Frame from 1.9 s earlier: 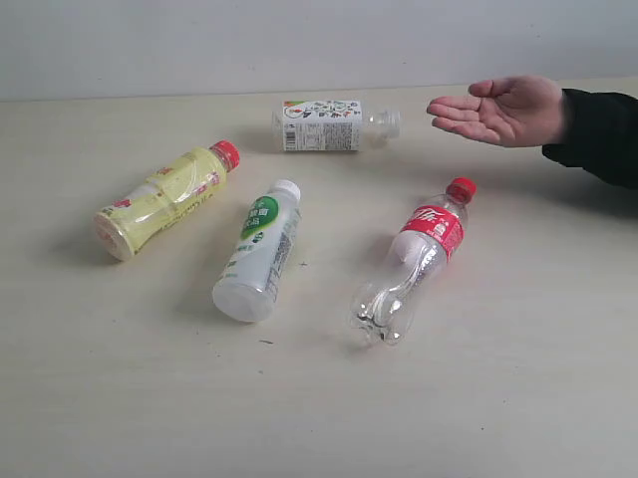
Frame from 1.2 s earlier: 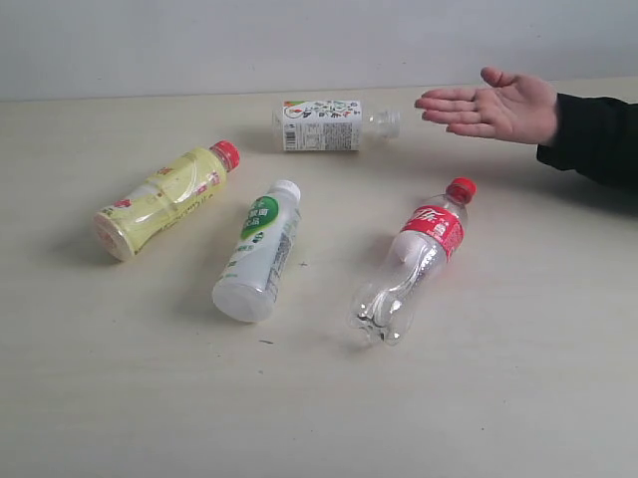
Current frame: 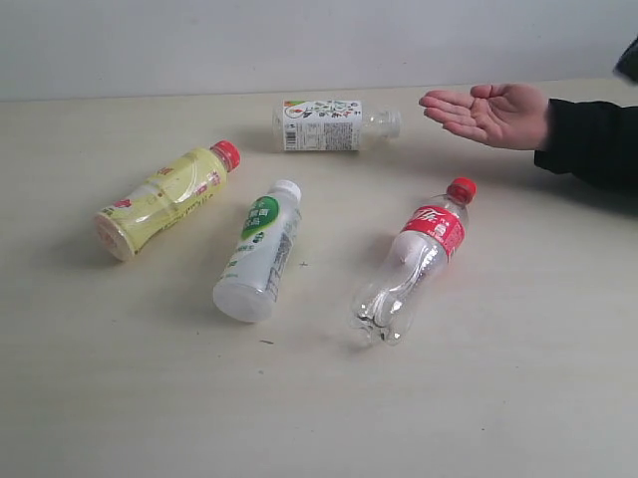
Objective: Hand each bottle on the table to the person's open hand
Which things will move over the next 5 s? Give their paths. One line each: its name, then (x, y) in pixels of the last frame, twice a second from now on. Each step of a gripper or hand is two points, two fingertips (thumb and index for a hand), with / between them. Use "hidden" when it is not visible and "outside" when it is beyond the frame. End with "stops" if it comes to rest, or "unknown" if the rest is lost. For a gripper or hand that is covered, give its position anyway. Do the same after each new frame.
clear cola bottle with red label: (414, 261) (414, 261) (414, 261) (414, 261) (414, 261) (423, 233) (446, 162) (469, 101) (484, 100) (492, 105) (492, 105)
robot's right gripper: (632, 68)/(632, 67) (519, 238)/(474, 180) (449, 272)/(393, 209) (434, 294)/(380, 236) (427, 304)/(377, 251) (414, 297)/(386, 265) (421, 291)/(400, 256) (410, 64)/(441, 30) (468, 37)/(506, 29) (463, 68)/(498, 63) (451, 69)/(509, 61)

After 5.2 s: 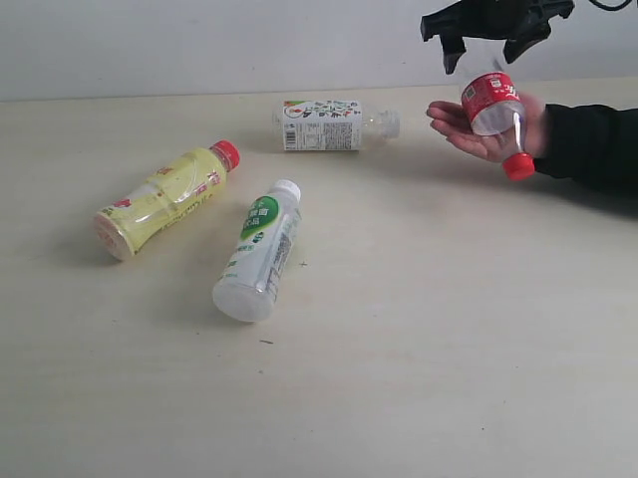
person's hand: (476, 97)/(430, 104) (476, 97)/(430, 104) outside outside outside (468, 101)/(430, 105) (469, 98)/(432, 101) (468, 109)/(431, 114) (468, 111)/(428, 116) (467, 114)/(426, 120) (466, 115)/(425, 122)
robot's right gripper: (451, 70)/(508, 61) (451, 55)/(525, 40) outside outside outside outside (289, 112)/(405, 119) (214, 214)/(314, 211) (218, 227)/(307, 228) (221, 248)/(301, 251) (231, 254)/(287, 256)

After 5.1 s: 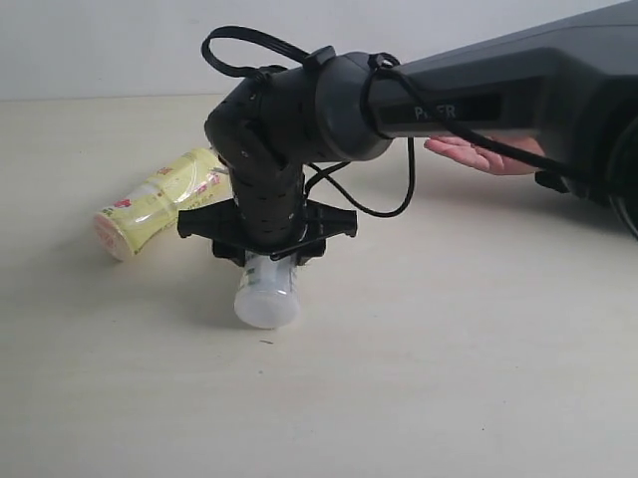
white bottle with green label: (270, 257) (321, 186) (442, 90) (550, 66) (515, 118) (511, 136) (510, 137) (563, 164) (603, 183) hidden hidden
person's hand: (466, 116)/(425, 122) (463, 117)/(424, 124) (462, 117)/(424, 125) (462, 117)/(425, 123) (466, 113)/(434, 116) (477, 108)/(450, 116) (477, 108)/(448, 117) (512, 117)/(521, 139) (539, 124)/(575, 155) outside (462, 147)/(433, 158)
robot's right gripper: (237, 256)/(293, 256) (276, 197)/(339, 192) (403, 75)/(471, 70) (521, 63)/(585, 49) (482, 125)/(534, 110) (477, 140)/(527, 125) (474, 141)/(529, 125) (469, 124)/(547, 99) (510, 19)/(614, 2) outside outside

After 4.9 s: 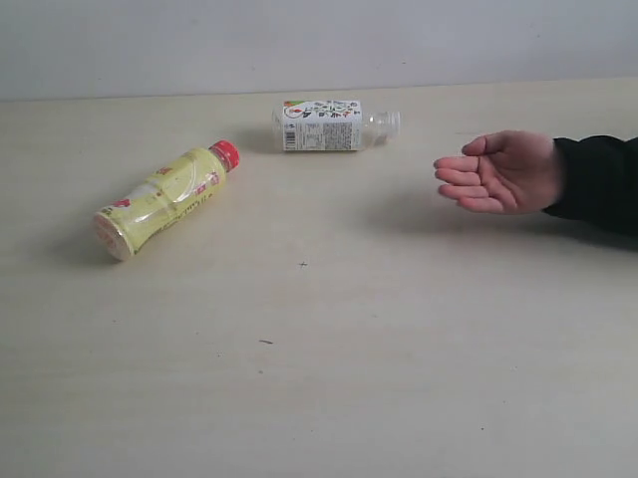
person's hand: (463, 150)/(435, 163) (460, 131)/(429, 137) (460, 129)/(430, 134) (460, 126)/(431, 130) (460, 123)/(433, 126) stops
robot's left gripper: outside outside outside outside outside outside outside (79, 1)/(79, 1) (176, 105)/(222, 127) (178, 148)/(234, 182) (176, 178)/(221, 217)
robot's right gripper: outside outside (430, 27)/outside outside outside outside outside stops

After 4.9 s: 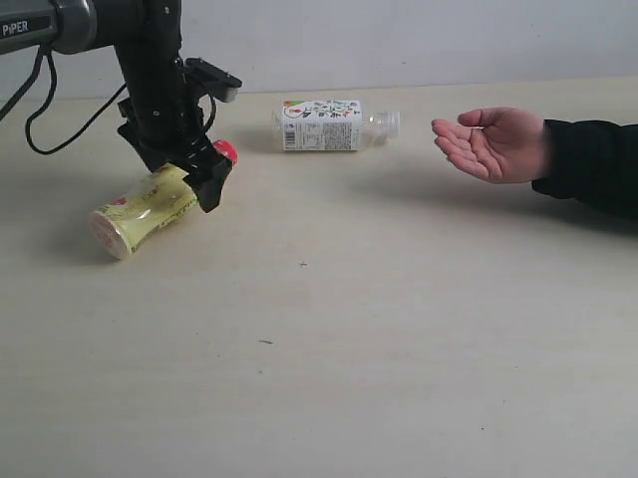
yellow bottle with red cap: (162, 200) (163, 194) (247, 183) (385, 168) (471, 156) (477, 148) (483, 139) (485, 142) (485, 142) (484, 143) (528, 151)
person's hand: (458, 119)/(433, 122) (457, 121)/(431, 125) (457, 122)/(431, 126) (457, 122)/(431, 126) (458, 121)/(431, 127) (459, 121)/(431, 128) (460, 121)/(431, 129) (461, 121)/(428, 133) (461, 121)/(428, 133) (478, 113)/(419, 139) (502, 116)/(482, 147)
robot's left gripper: (177, 171)/(225, 210) (182, 190)/(210, 215) (213, 143)/(257, 161) (332, 175)/(393, 187) (501, 160)/(571, 143) (481, 123)/(536, 93) (481, 153)/(529, 124) (484, 156)/(531, 126) (484, 156)/(533, 126) (476, 160)/(543, 120) (460, 115)/(543, 82)

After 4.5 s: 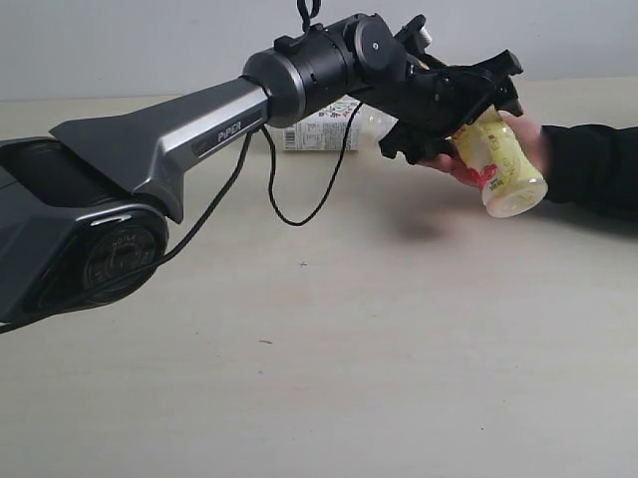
yellow bottle with red cap: (484, 143) (528, 151) (572, 158) hidden hidden hidden hidden hidden hidden hidden hidden
person's hand: (478, 113)/(419, 139) (502, 116)/(482, 147) (525, 119)/(545, 154) outside outside (469, 132)/(435, 134) (468, 133)/(433, 137) (467, 134)/(431, 140) stops
robot's left gripper: (476, 160)/(543, 120) (460, 115)/(543, 82) (472, 70)/(481, 69) (423, 64)/(424, 64) (326, 121)/(326, 121) (149, 209)/(150, 209) (30, 267)/(31, 267) (26, 273)/(27, 274) stops
robot's right gripper: outside outside outside outside outside outside outside outside outside (381, 59)/(381, 54) (325, 109)/(326, 49)

